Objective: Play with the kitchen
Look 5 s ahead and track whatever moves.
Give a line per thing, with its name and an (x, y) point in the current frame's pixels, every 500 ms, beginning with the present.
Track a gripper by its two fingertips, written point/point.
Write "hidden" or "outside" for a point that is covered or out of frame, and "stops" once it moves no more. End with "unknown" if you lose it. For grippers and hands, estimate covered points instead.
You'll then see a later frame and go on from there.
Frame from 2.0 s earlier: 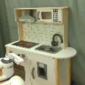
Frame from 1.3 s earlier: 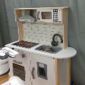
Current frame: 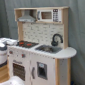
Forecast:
gripper: (11, 39)/(17, 40) (14, 35)/(20, 36) (18, 31)/(24, 32) (20, 27)/(26, 28) (21, 24)/(27, 24) (25, 22)/(32, 22) (29, 19)/(36, 19) (33, 19)/(39, 20) (33, 19)/(40, 20) (35, 18)/(41, 19) (38, 19)/(38, 19)

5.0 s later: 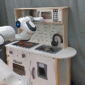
white toy microwave door: (49, 15) (49, 15) (48, 16) (48, 16) stops
gripper: (38, 19)/(38, 19) (38, 19)/(38, 19) (37, 19)/(37, 19) (36, 19)/(36, 19) (35, 20)/(35, 20) (34, 20)/(34, 20) (30, 19)/(37, 20) (28, 15)/(35, 16) (27, 12)/(34, 13) (25, 11)/(32, 12) (23, 10)/(30, 12)

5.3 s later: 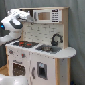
gripper: (22, 9)/(29, 11) (21, 9)/(27, 12) (20, 9)/(26, 12) (19, 9)/(25, 13) (18, 9)/(24, 13) (17, 9)/(23, 14) (17, 9)/(23, 14) (18, 8)/(23, 14) (19, 9)/(24, 15) (20, 10)/(24, 17) (21, 12)/(25, 19)

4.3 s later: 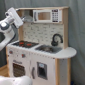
gripper: (20, 10)/(24, 16) (21, 11)/(25, 18) (22, 12)/(26, 20) (23, 13)/(27, 20) (25, 17)/(25, 17) (30, 17)/(30, 17) (32, 17)/(32, 17) (36, 17)/(36, 17) (37, 18)/(37, 18) (36, 18)/(36, 18) (37, 18)/(37, 18)

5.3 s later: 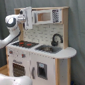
gripper: (37, 18)/(37, 18) (38, 18)/(38, 18) (39, 18)/(39, 18) (37, 17)/(38, 22) (34, 15)/(35, 23) (25, 16)/(27, 24) (20, 15)/(23, 23) (14, 17)/(18, 24) (11, 21)/(15, 27) (9, 26)/(14, 32) (8, 31)/(13, 36)

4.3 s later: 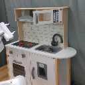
gripper: (10, 24)/(14, 30) (9, 29)/(13, 35) (7, 35)/(12, 40) (6, 42)/(11, 47) (5, 46)/(10, 51) (5, 48)/(10, 54) (8, 50)/(12, 55) (9, 50)/(13, 56) (9, 50)/(13, 55) (11, 52)/(11, 52) (11, 52)/(11, 52)

